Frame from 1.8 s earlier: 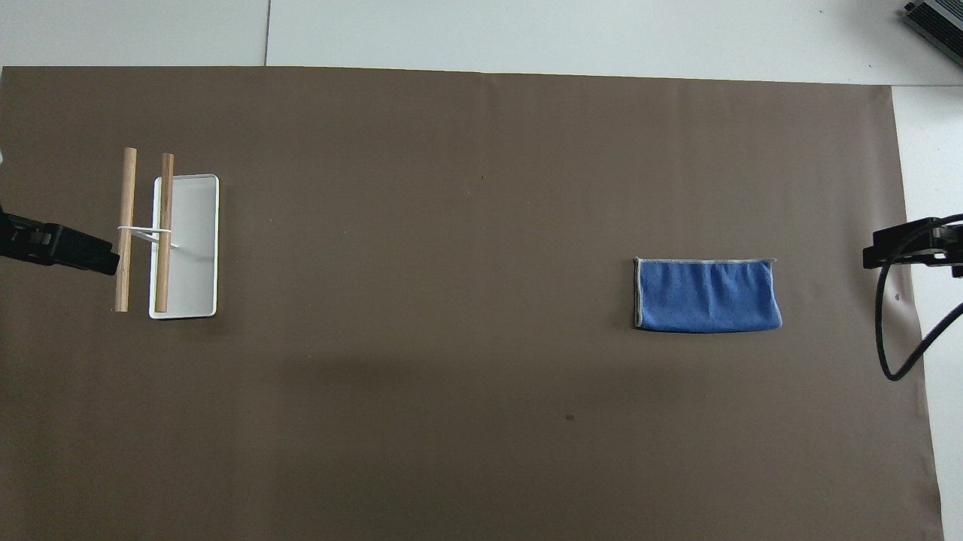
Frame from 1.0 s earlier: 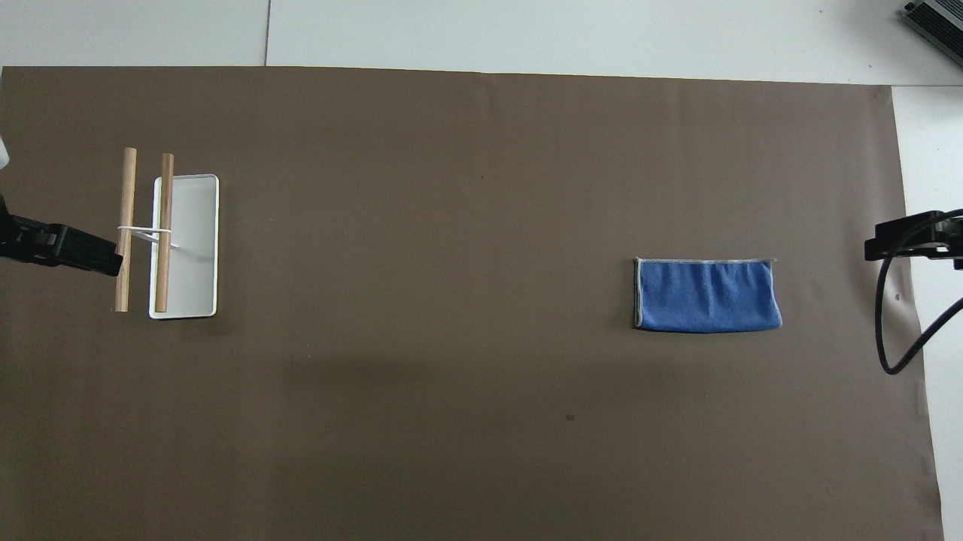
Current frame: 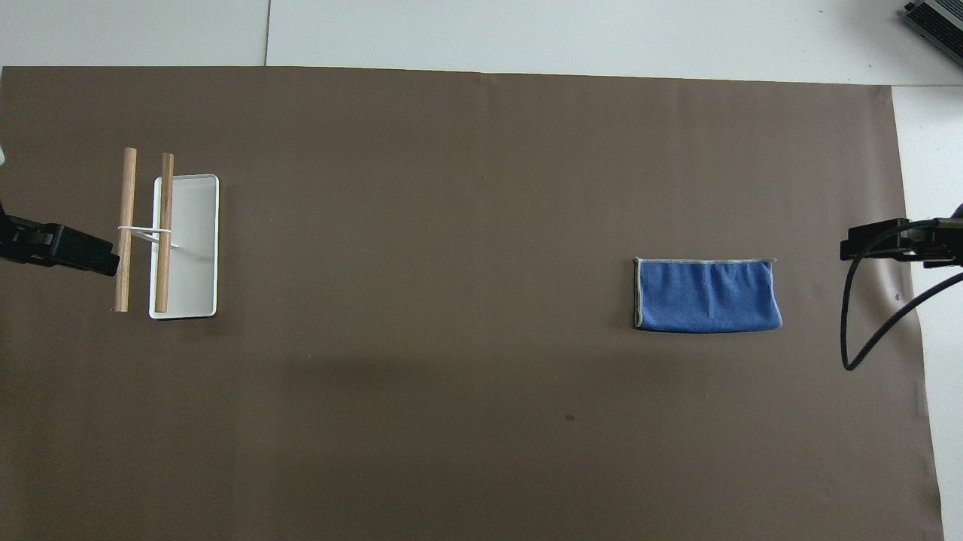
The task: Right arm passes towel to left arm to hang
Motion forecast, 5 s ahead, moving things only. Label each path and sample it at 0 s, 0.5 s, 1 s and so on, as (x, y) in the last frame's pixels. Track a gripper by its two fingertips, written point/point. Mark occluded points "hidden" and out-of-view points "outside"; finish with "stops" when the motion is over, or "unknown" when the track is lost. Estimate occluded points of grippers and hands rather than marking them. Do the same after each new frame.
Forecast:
blue towel: (707, 295) (707, 295) (707, 295) (707, 295) (707, 293) (699, 287) (670, 254) (625, 201) (578, 162) (536, 163) (518, 178)
left gripper: (116, 258)/(117, 267) (116, 258)/(117, 267) (116, 258)/(117, 267) (116, 258)/(117, 267) (116, 258)/(117, 267) (115, 258)/(117, 267) (119, 252)/(121, 262) (169, 227)/(147, 247) (268, 186)/(209, 231) (381, 145)/(348, 220) (468, 143)/(455, 232)
right gripper: (841, 249)/(849, 245) (707, 269)/(731, 275) (686, 283)/(726, 286) (681, 290)/(726, 291) (690, 292)/(717, 292) (691, 287)/(704, 288) (664, 253)/(674, 257) (624, 199)/(633, 206) (590, 156)/(597, 167) (553, 152)/(561, 167) (535, 165)/(543, 180)

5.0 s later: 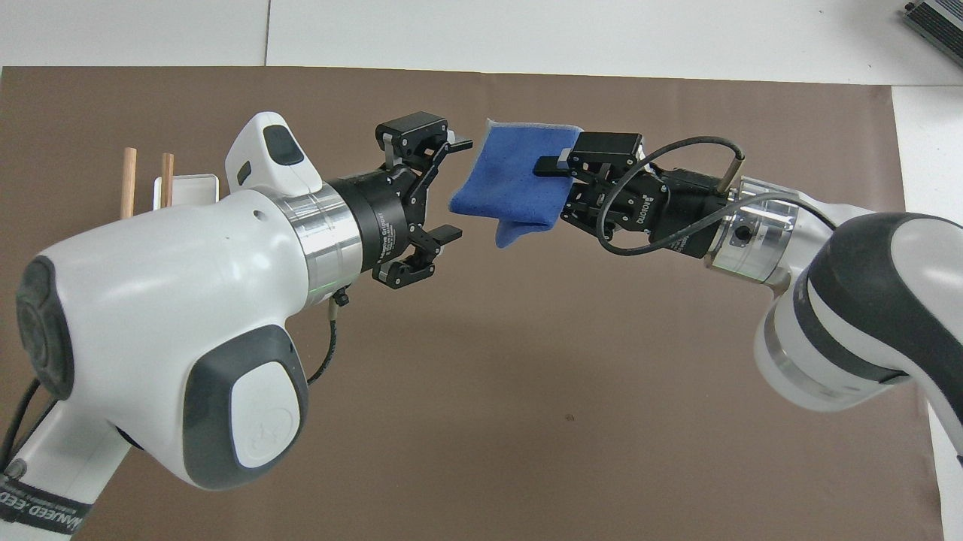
blue towel: (518, 179) (518, 179) (521, 179) (514, 190) (446, 184) (371, 177) (244, 183) (157, 191) (136, 203) (134, 211) (131, 212)
left gripper: (472, 143)/(460, 233) (500, 152)/(489, 219) (495, 159)/(487, 185) (491, 159)/(484, 172) (432, 148)/(426, 159) (360, 142)/(356, 153) (220, 147)/(216, 158) (120, 155)/(117, 165) (74, 172)/(73, 181) (63, 180)/(62, 189) (36, 186)/(52, 221)
right gripper: (534, 165)/(542, 180) (534, 165)/(542, 180) (533, 158)/(545, 190) (545, 150)/(554, 195) (568, 165)/(580, 191) (599, 182)/(615, 192) (693, 198)/(703, 198) (787, 224)/(795, 220) (829, 249)/(838, 243) (834, 255)/(843, 249) (836, 268)/(844, 261)

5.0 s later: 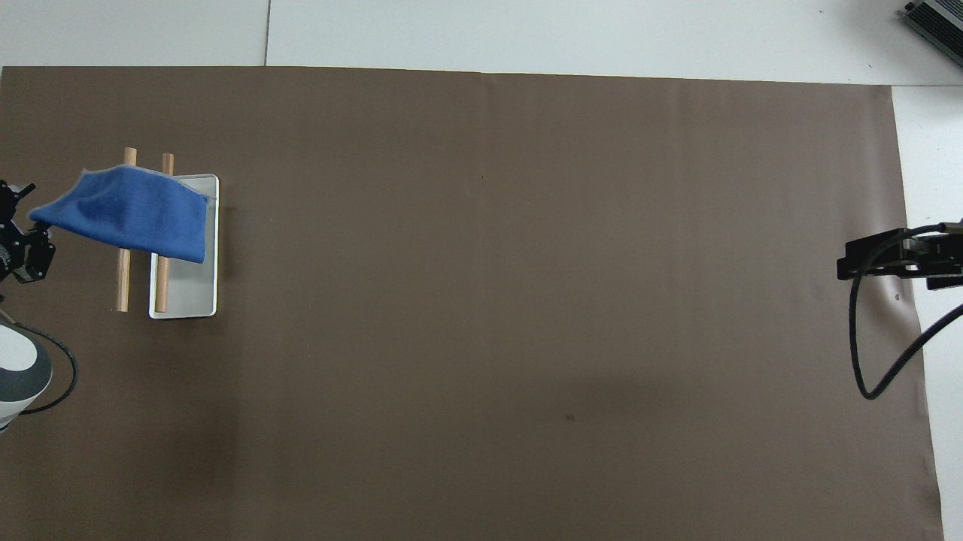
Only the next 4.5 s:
blue towel: (131, 212) (158, 212) stops
left gripper: (35, 186)/(51, 222) (0, 173)/(40, 204) (1, 155)/(20, 201) (62, 108)/(70, 183) (122, 100)/(104, 169) (111, 97)/(79, 110) (111, 143)/(103, 154) (123, 209)/(123, 219) (121, 252)/(122, 261) (115, 260)/(116, 269)

